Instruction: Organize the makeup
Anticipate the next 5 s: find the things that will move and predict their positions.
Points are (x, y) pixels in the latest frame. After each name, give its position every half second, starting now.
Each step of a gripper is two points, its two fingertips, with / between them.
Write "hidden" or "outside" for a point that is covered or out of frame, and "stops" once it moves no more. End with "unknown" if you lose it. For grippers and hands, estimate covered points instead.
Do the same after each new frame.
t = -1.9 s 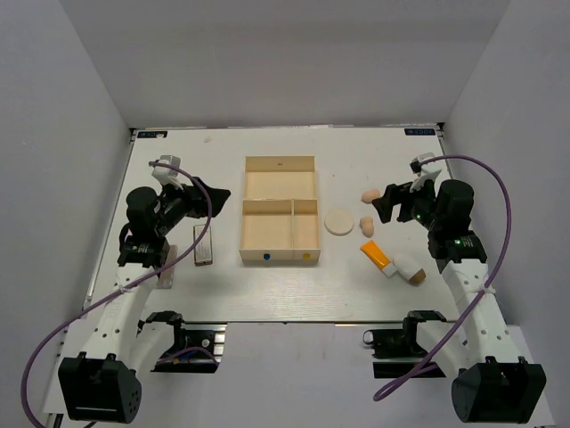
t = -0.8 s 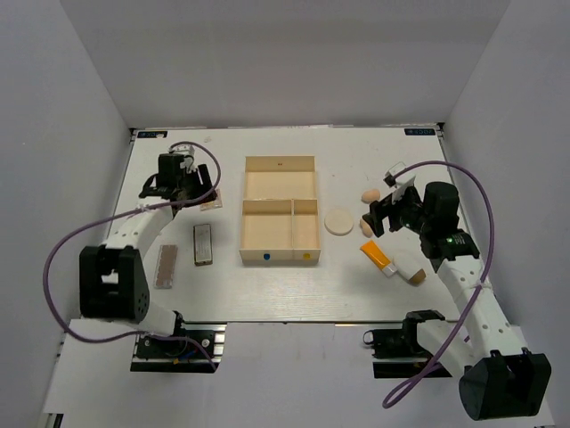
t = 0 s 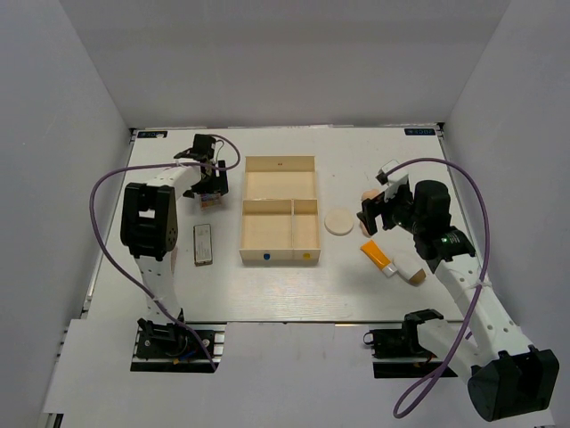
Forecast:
small colorful eyeshadow palette: (210, 200) (210, 200) (210, 200) (222, 177) (246, 173) (263, 175) (264, 174) (266, 174) (269, 185) stops
robot's left gripper: (194, 196)/(219, 194) (195, 200)/(220, 198) (198, 200)/(220, 198) (208, 172)/(230, 168) (252, 171)/(272, 171) (253, 171)/(274, 172) (255, 168)/(276, 169) (255, 169)/(277, 169) (255, 169)/(279, 169) (239, 178)/(246, 178) (192, 211)/(222, 207)

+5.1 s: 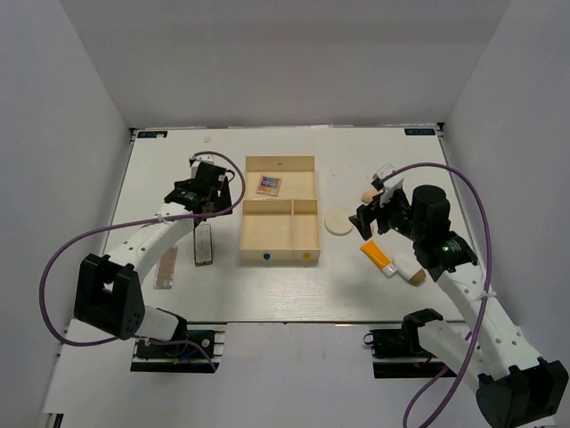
white rectangular palette with dark rim: (203, 244) (203, 244) (204, 244) (210, 240) (233, 188) (263, 171) (266, 181) stops
robot's left gripper: (190, 211)/(219, 207) (186, 230)/(213, 228) (192, 234)/(215, 230) (202, 230)/(219, 227) (225, 171)/(240, 167) (255, 161)/(268, 155) (255, 160)/(270, 153) (244, 167)/(265, 160) (177, 213)/(204, 200) (151, 244)/(176, 232) (147, 252)/(175, 245)

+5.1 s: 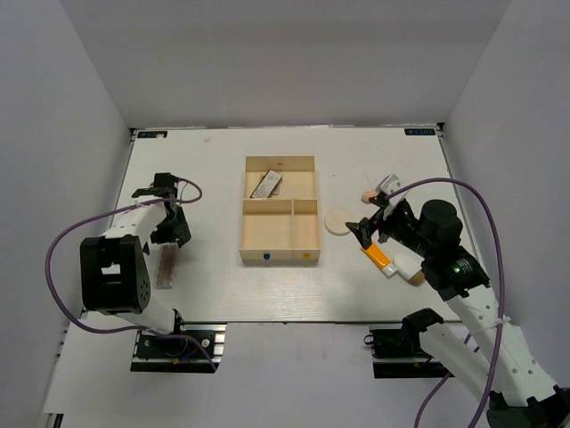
long brown eyeshadow palette: (166, 267) (166, 267) (166, 266) (169, 266) (166, 267) (165, 267) (165, 267) (169, 266) (186, 246) (213, 195) (253, 168)
robot's left gripper: (148, 252)/(177, 246) (153, 259)/(181, 255) (163, 258)/(181, 256) (179, 252)/(184, 251) (162, 243)/(189, 235) (143, 254)/(171, 245) (148, 267)/(176, 257) (165, 265)/(184, 257) (180, 254)/(195, 246) (207, 195)/(221, 189) (255, 153)/(268, 148)
robot's right gripper: (346, 221)/(368, 199) (347, 221)/(369, 199) (347, 221)/(369, 199) (347, 221)/(370, 198) (347, 221)/(370, 198) (348, 221)/(371, 198) (348, 221)/(371, 198) (348, 221)/(370, 198) (348, 221)/(370, 198) (357, 212)/(362, 208) (359, 210)/(361, 208)

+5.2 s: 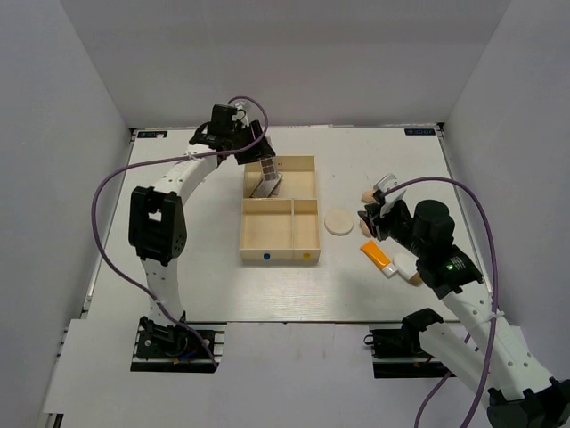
long brown eyeshadow palette: (267, 159) (280, 177) (293, 186) stops
peach makeup sponge: (367, 226) (367, 226) (367, 226) (367, 226) (367, 226) (367, 226) (362, 220) (344, 209) (318, 214) (311, 219) (310, 227)
robot's left gripper: (259, 158)/(273, 154) (263, 160)/(280, 157) (256, 156)/(276, 153) (228, 179)/(251, 180) (225, 191)/(248, 195) (227, 192)/(250, 197) (227, 193)/(251, 197) (230, 194)/(253, 199) stops
robot's right gripper: (358, 211)/(364, 206) (352, 215)/(371, 199) (352, 213)/(367, 201) (354, 204)/(365, 197) (360, 219)/(373, 212) (363, 227)/(373, 222) (364, 222)/(365, 222) (343, 211)/(343, 211) (313, 213)/(314, 212) (310, 220)/(313, 214) (306, 225)/(315, 211)

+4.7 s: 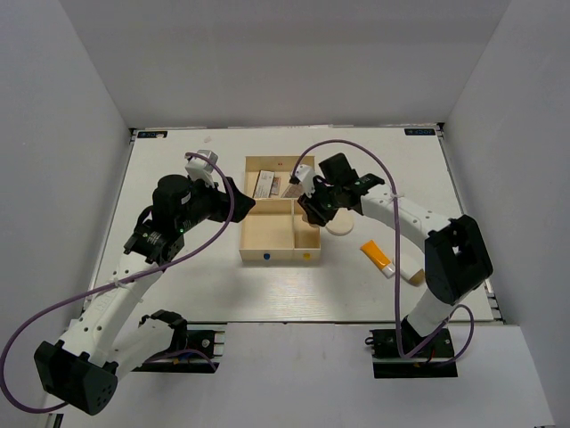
peach makeup sponge: (311, 219) (309, 231) stops
round cream powder puff: (338, 222) (338, 222) (338, 222) (338, 222) (338, 222) (343, 197) (324, 203) (314, 213) (309, 217) stops
robot's right gripper: (309, 221)/(314, 213) (307, 223)/(315, 210) (337, 199)/(349, 190) (342, 216)/(353, 209) (343, 215)/(343, 215) (349, 191)/(349, 191) (328, 194)/(328, 194) (317, 205)/(317, 205) (311, 212)/(313, 210) (310, 213)/(318, 205) (308, 212)/(316, 202)

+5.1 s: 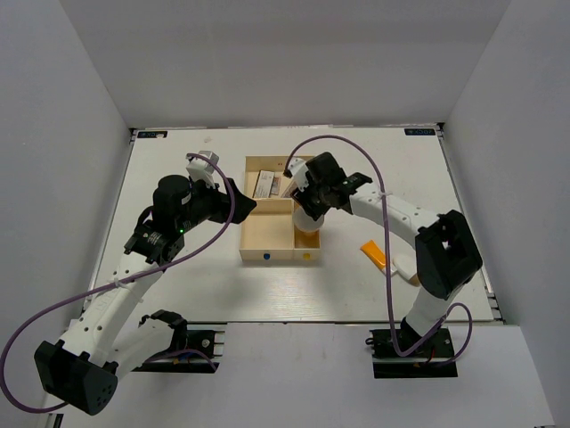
peach makeup sponge: hidden (370, 195) (370, 195) hidden (370, 195) (370, 195) (370, 196) (357, 190) (322, 211) (311, 227) (309, 231)
robot's right gripper: (307, 213)/(315, 203) (302, 221)/(310, 210) (303, 221)/(310, 211) (314, 203)/(324, 193) (348, 200)/(367, 188) (355, 201)/(373, 187) (365, 193)/(368, 191) (355, 190)/(355, 190) (316, 207)/(316, 207) (306, 228)/(306, 228) (303, 230)/(306, 221)

